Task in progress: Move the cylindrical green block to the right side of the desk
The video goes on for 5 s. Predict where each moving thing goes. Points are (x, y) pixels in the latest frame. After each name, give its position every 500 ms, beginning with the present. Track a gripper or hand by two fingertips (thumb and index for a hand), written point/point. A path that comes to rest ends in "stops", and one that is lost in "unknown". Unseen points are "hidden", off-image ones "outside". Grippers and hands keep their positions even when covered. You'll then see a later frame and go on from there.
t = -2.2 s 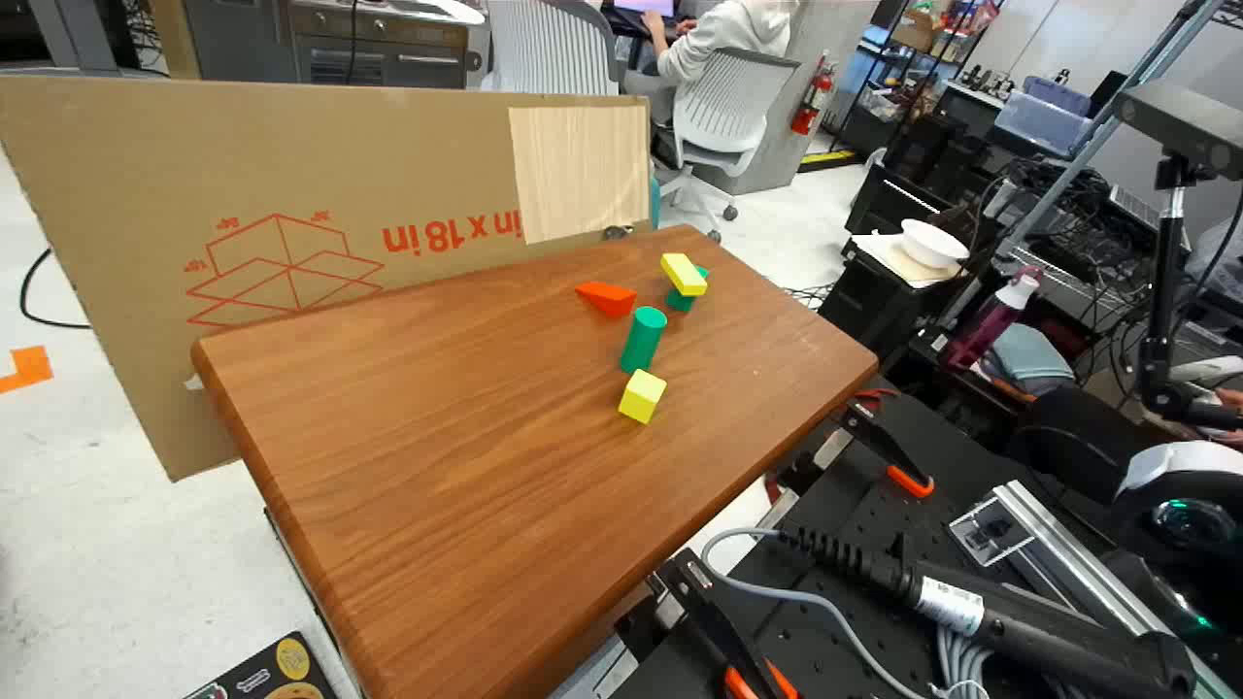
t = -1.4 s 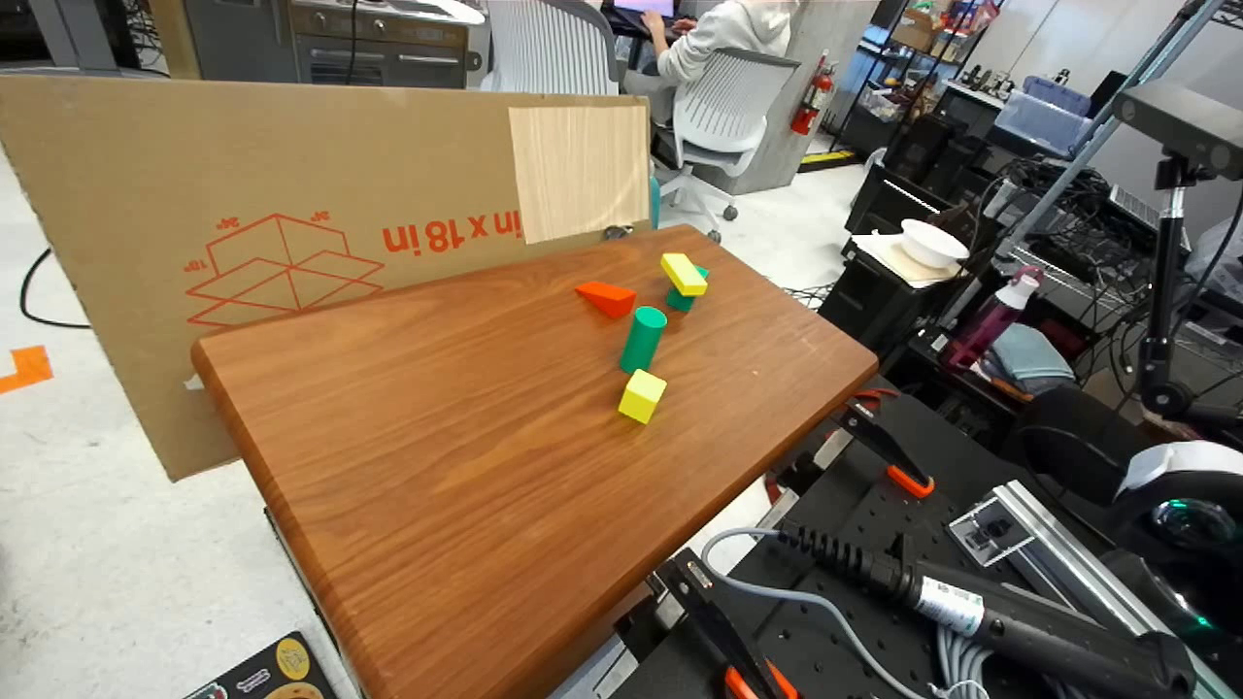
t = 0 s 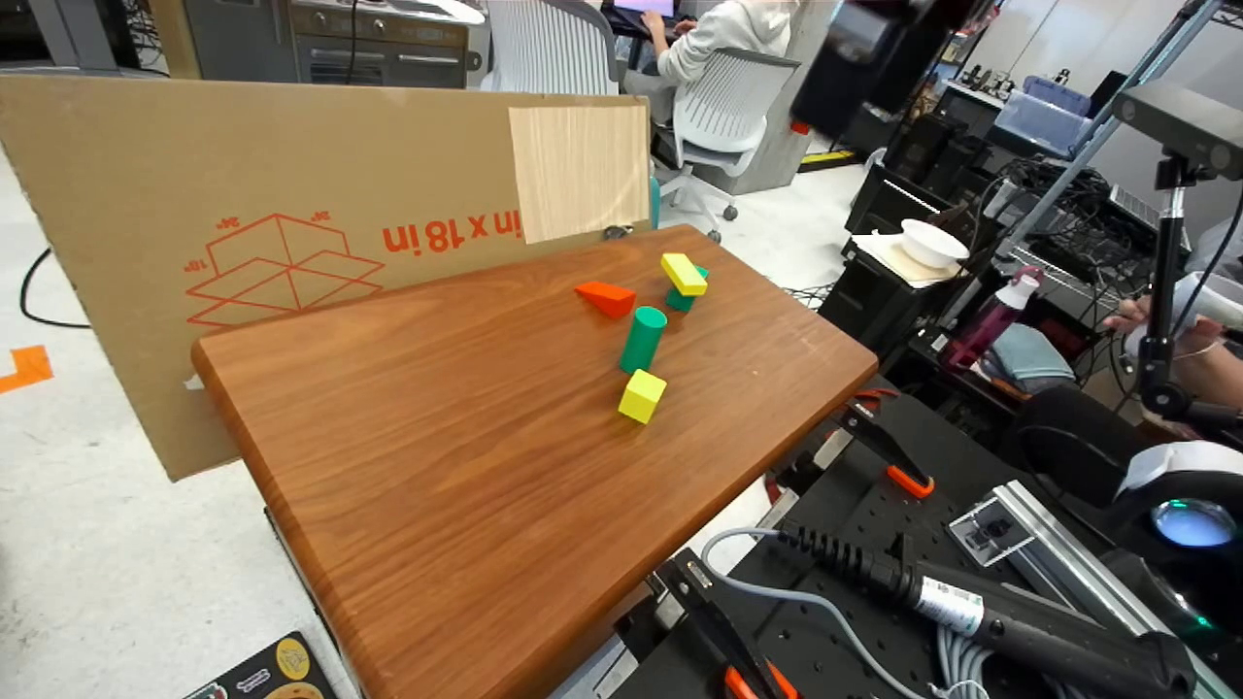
green cylindrical block: (643, 340) (643, 340) (643, 340) (643, 340) (643, 340) (643, 340) (643, 340) (643, 340) (644, 340) (646, 335) (645, 305)
white VR controller: (1194, 311) (1131, 329) (1095, 334) (1077, 347) (1067, 349) (1057, 350) (1042, 353) (1031, 356) (1024, 358) (1046, 346) (1062, 316)
human hand: (1150, 303)/(1103, 324) (1102, 303)/(1054, 348) (1069, 310)/(1030, 353) (1048, 322)/(1020, 362) (1037, 325)/(1017, 364) (1026, 328)/(1011, 365) (1014, 328)/(985, 368) (1005, 332)/(977, 369) (999, 335)/(971, 370) (1020, 322)/(990, 358) (1036, 292)/(1003, 329)
gripper: (878, 101)/(820, 122) (723, 164)/(677, 212) (667, 216)/(631, 269) (668, 239)/(631, 287) (689, 287)/(648, 333) (711, 294)/(665, 335) (708, 300)/(659, 338) (686, 285)/(635, 321) (675, 302)/(630, 338) (651, 315)/(633, 331) (647, 296)/(630, 310)

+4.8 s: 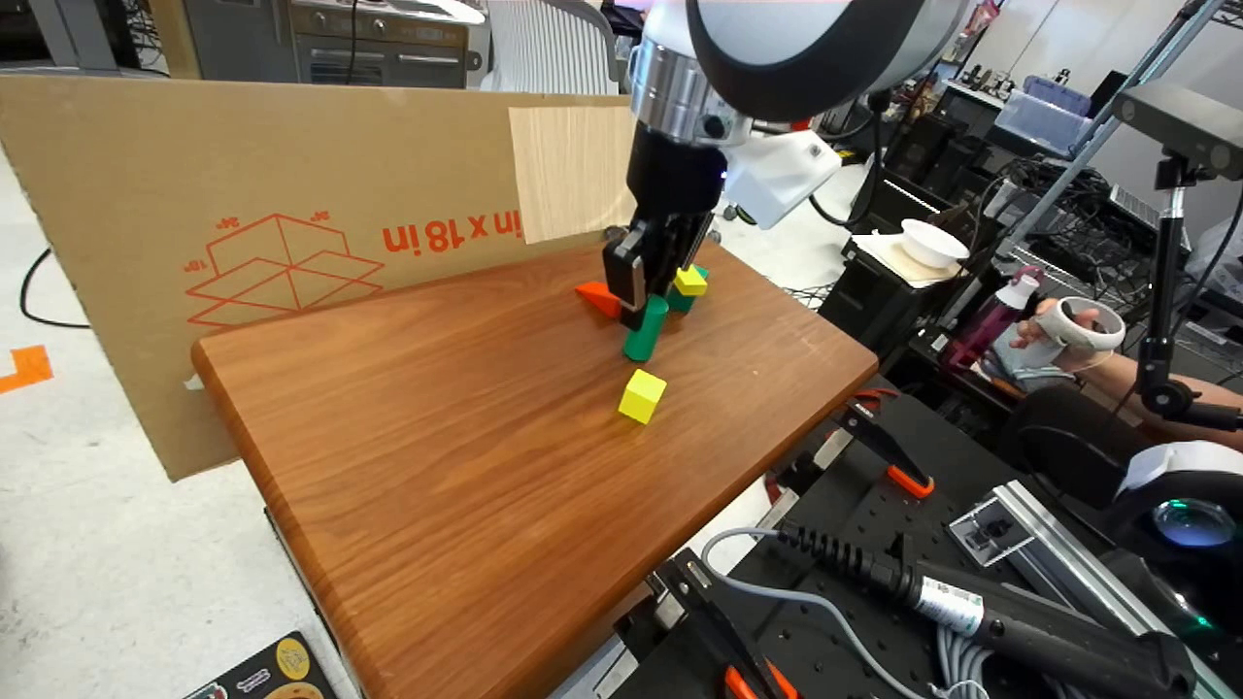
green cylindrical block: (647, 328) (641, 270) (616, 219) (675, 250) (734, 282) (782, 301) (829, 320) (842, 315) (797, 328) (772, 321) (771, 320)
white VR controller: (1072, 332) (1048, 295) (1039, 295) (1094, 316) (1150, 336) (1123, 325) (1096, 314) (1048, 313) (1032, 314) (1125, 286) (1219, 256)
human hand: (1045, 307)/(1014, 344) (1023, 272)/(988, 309) (1014, 274)/(981, 313) (1070, 294)/(1038, 331) (1126, 315)/(1095, 349) (1103, 305)/(1072, 340) (1079, 295)/(1048, 330) (1031, 291)/(1003, 326) (1019, 295)/(994, 330) (1106, 250)/(1077, 290) (1203, 238)/(1176, 269)
gripper: (648, 309)/(631, 324) (645, 250)/(627, 263) (621, 202)/(601, 212) (661, 227)/(642, 236) (740, 265)/(721, 274) (829, 339)/(811, 349) (862, 341)/(843, 349) (851, 300)/(831, 306) (806, 317)/(786, 322) (786, 292)/(751, 300) (807, 192)/(756, 209)

